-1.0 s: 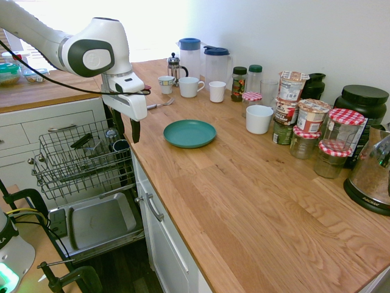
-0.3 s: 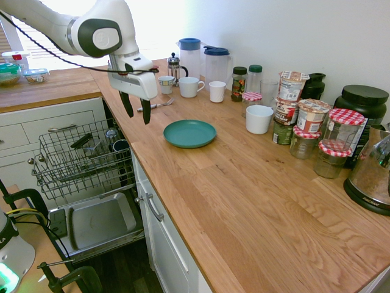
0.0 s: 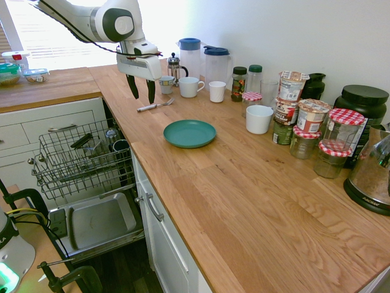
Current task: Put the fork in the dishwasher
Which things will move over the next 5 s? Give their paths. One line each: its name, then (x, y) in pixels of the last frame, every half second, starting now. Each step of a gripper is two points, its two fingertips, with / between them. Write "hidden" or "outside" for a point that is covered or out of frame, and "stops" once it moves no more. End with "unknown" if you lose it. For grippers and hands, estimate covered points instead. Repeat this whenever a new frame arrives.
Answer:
silver fork: (155, 106) (155, 106) (155, 106) (155, 106) (155, 106) (155, 106) (155, 106) (156, 106) (157, 98) (147, 89) (125, 91)
gripper: (152, 104)/(138, 99) (157, 97)/(146, 93) (161, 100)/(153, 96) (160, 104)/(153, 99) (160, 105)/(153, 101) (161, 107)/(154, 102) (160, 107)/(156, 103) (159, 106)/(157, 104) (161, 102)/(161, 101) (150, 83)/(150, 83) (126, 91)/(126, 91)

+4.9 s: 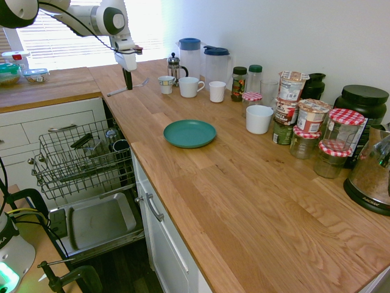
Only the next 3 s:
silver fork: (128, 89) (108, 107) (89, 126) (71, 144) (77, 159) (81, 166) (82, 166)
gripper: (129, 89)/(129, 89) (110, 105)/(110, 104) (82, 116)/(82, 116) (76, 141)/(76, 141) (82, 157)/(82, 157) (85, 163)/(85, 162) (87, 163)/(87, 162)

